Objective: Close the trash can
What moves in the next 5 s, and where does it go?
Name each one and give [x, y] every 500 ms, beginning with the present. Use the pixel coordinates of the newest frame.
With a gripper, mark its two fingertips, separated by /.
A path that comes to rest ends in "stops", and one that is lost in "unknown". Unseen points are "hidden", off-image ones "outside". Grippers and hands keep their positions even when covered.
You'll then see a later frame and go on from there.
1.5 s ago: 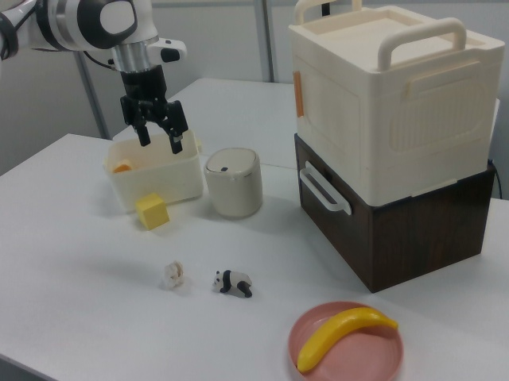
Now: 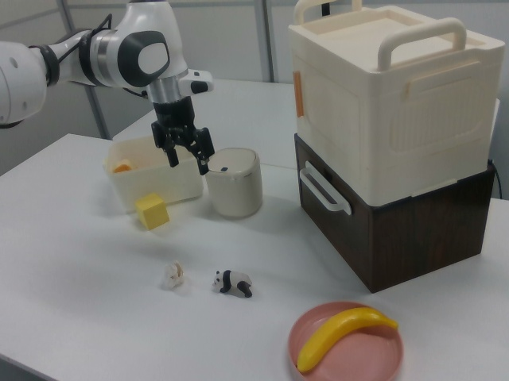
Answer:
gripper: [205, 173]/[177, 166] [189, 179]/[170, 175] [174, 186]/[154, 183] [188, 163]/[170, 160] [209, 153]/[191, 149] [217, 153]/[198, 148] [228, 158]/[210, 153] [230, 160]/[212, 156] [222, 173]/[203, 169] stops

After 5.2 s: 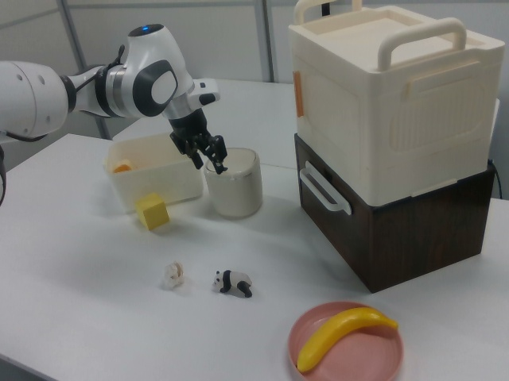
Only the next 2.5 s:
gripper: [221, 172]/[202, 167] [221, 172]/[202, 167] [219, 172]/[205, 169] [217, 173]/[206, 171] [198, 171]/[171, 166] [181, 169]/[153, 162]

